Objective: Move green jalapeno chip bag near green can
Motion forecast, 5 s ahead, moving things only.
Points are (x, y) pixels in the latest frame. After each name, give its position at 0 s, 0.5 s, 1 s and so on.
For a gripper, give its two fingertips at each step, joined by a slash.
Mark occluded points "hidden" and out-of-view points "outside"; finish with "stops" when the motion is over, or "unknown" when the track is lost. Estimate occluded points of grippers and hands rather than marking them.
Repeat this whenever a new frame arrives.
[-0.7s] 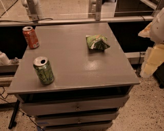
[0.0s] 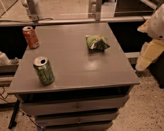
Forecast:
green jalapeno chip bag: (97, 42) (97, 42) (97, 42) (97, 42) (95, 40) (95, 40) (92, 42) (85, 44) (80, 47) (76, 52) (71, 59)
robot gripper: (138, 69)/(138, 30) (125, 53)/(131, 18) (114, 48)/(121, 19) (104, 48)/(109, 28) (98, 46)/(101, 35) (100, 42)/(101, 37) (97, 41)/(98, 38) (90, 42)/(91, 39) (86, 45)/(87, 41) (84, 50)/(84, 47) (78, 61)/(78, 58)

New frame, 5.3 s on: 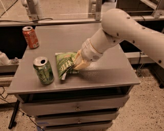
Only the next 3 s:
green jalapeno chip bag: (68, 64) (66, 67) (65, 69) (64, 71) (63, 71) (64, 69) (64, 69)
robot gripper: (74, 68)/(74, 64) (72, 72)/(72, 67) (71, 75)/(71, 70) (71, 79)/(70, 72) (73, 85)/(70, 70) (81, 86)/(70, 56) (90, 75)/(80, 35)

